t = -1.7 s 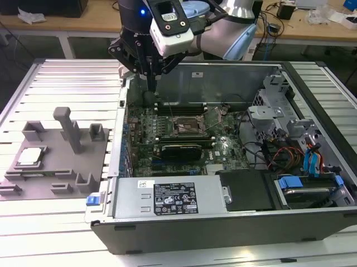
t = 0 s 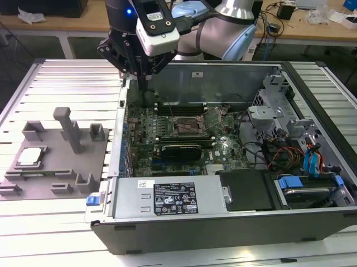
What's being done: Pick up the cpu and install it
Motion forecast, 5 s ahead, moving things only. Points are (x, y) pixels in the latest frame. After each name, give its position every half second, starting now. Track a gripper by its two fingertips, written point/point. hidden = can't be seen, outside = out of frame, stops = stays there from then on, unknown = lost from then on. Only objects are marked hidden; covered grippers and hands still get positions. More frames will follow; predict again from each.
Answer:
gripper: (143, 90)/(143, 90) (138, 90)/(138, 90) (133, 90)/(133, 90) (129, 90)/(129, 90) (124, 90)/(123, 90) (119, 90)/(119, 90) (114, 90)/(114, 90) (110, 90)/(110, 90) (103, 90)/(103, 90) (98, 90)/(97, 90) (91, 90)/(91, 90)

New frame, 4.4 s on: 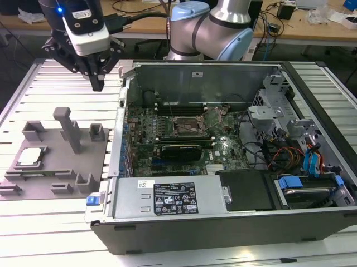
gripper: (99, 90)/(99, 90) (92, 90)/(92, 90) (86, 90)/(86, 90) (79, 90)/(79, 90) (69, 89)/(68, 89) (60, 89)/(60, 89) (48, 89)/(47, 89) (41, 90)/(40, 90) (36, 94)/(35, 94) (33, 98)/(33, 98) (31, 105)/(31, 105)

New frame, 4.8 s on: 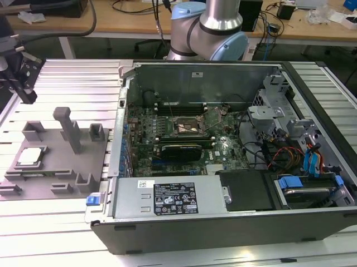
gripper: (32, 102)/(32, 102) (30, 107)/(30, 107) (28, 111)/(27, 111) (25, 114)/(24, 114) (23, 119)/(22, 119) (22, 122)/(22, 122) (22, 122)/(22, 122) (22, 122)/(22, 121) (21, 122)/(21, 122) (19, 122)/(18, 122) (17, 126)/(17, 126)

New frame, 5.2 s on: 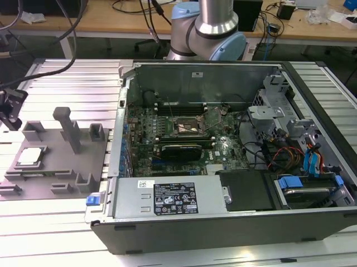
gripper: (17, 127)/(17, 127) (18, 132)/(18, 132) (18, 134)/(18, 134) (19, 136)/(18, 136) (19, 138)/(19, 138) (20, 141)/(20, 141) (21, 143)/(21, 143) (22, 146)/(22, 146) (23, 148)/(23, 148) (24, 149)/(23, 149) (26, 150)/(25, 150)

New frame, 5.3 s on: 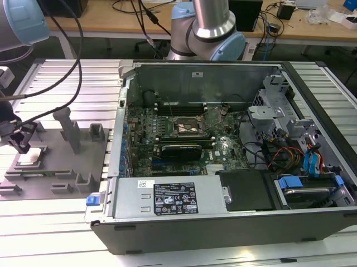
gripper: (26, 151)/(26, 151) (27, 153)/(27, 153) (28, 153)/(26, 153) (32, 153)/(21, 153) (37, 153)/(16, 153) (38, 153)/(15, 153) (40, 154)/(16, 155) (42, 155)/(18, 156) stops

